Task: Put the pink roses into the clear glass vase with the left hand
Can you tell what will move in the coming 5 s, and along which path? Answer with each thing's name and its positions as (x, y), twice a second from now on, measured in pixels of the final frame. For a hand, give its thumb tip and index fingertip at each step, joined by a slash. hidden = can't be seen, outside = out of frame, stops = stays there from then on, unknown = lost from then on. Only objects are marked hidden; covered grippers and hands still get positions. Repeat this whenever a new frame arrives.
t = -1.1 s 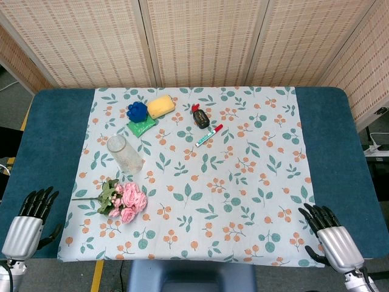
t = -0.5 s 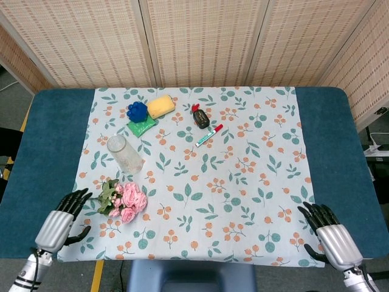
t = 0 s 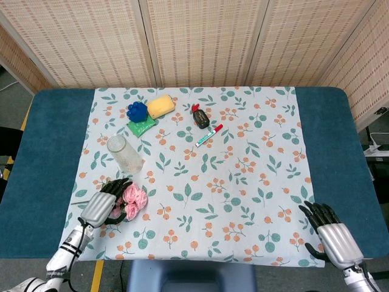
pink rose bouquet: (120, 200) (119, 199) (116, 196) (103, 168) (79, 113) (119, 90) (125, 91) (125, 103) (124, 117) (122, 131) (122, 134)
left robot hand: (125, 214)/(132, 182) (127, 212)/(134, 185) (122, 205)/(127, 187) (106, 176)/(107, 157) (80, 120)/(70, 99) (120, 99)/(114, 76) (128, 99)/(123, 77) (127, 111)/(123, 90) (126, 131)/(121, 106) (124, 153)/(115, 118) (122, 164)/(106, 125)
right robot hand: (306, 244)/(299, 206) (306, 243)/(300, 204) (307, 243)/(301, 205) (307, 243)/(301, 205) (307, 243)/(301, 204) (309, 240)/(304, 203) (311, 238)/(306, 201) (309, 240)/(303, 203) (308, 242)/(302, 204) (307, 245)/(301, 206) (306, 247)/(300, 208)

